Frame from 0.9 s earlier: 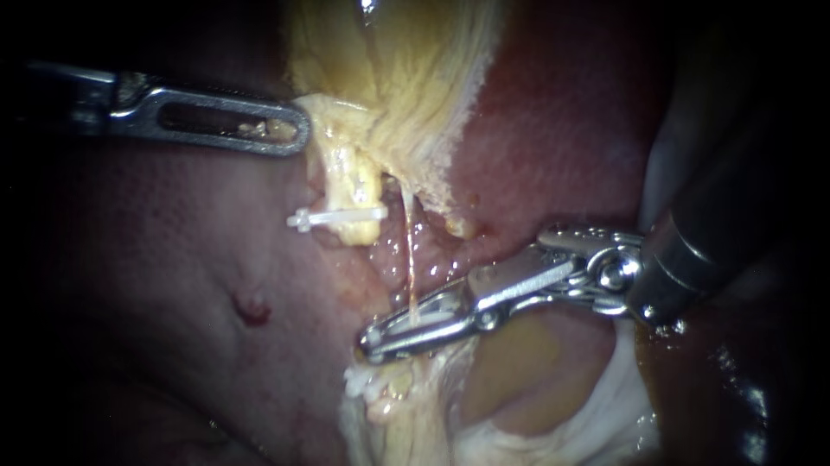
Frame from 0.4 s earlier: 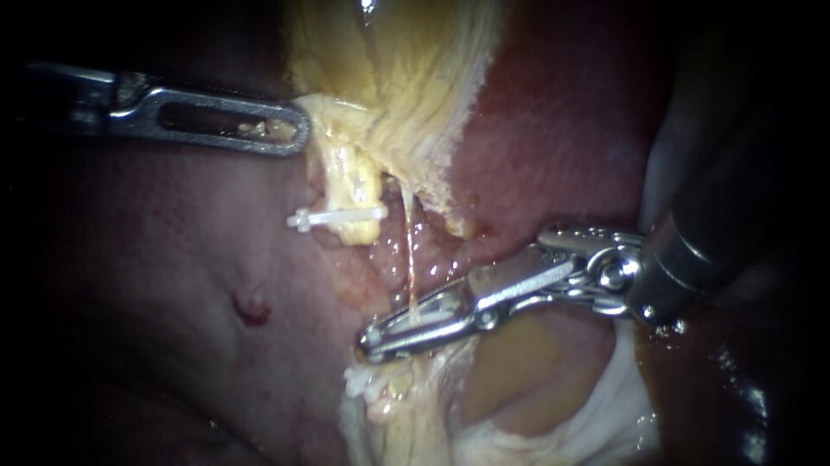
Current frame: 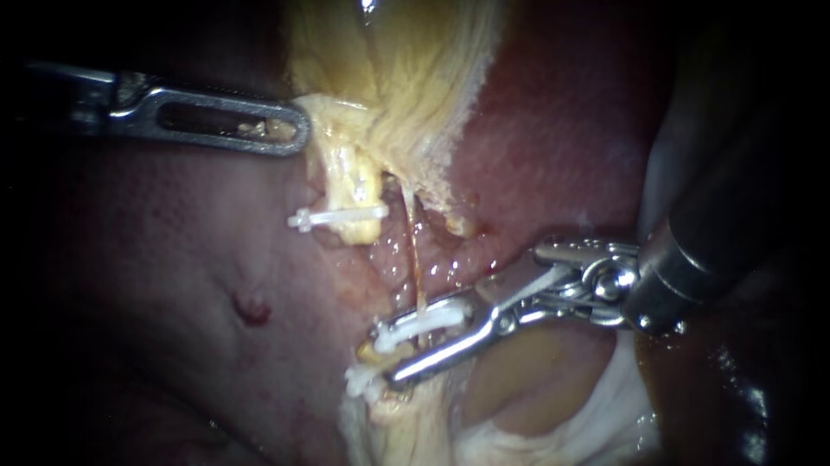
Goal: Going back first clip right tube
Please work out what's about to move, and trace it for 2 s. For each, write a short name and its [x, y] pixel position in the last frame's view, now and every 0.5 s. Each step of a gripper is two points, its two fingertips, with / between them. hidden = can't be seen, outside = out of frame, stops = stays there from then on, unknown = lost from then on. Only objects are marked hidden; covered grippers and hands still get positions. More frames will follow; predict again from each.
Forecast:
white plastic surgical clip: [420, 322] [419, 308] stops
right gripper: [373, 329]/[390, 382] [376, 299]/[389, 355] [403, 271]/[411, 334] [449, 250]/[456, 321] [494, 229]/[502, 308]

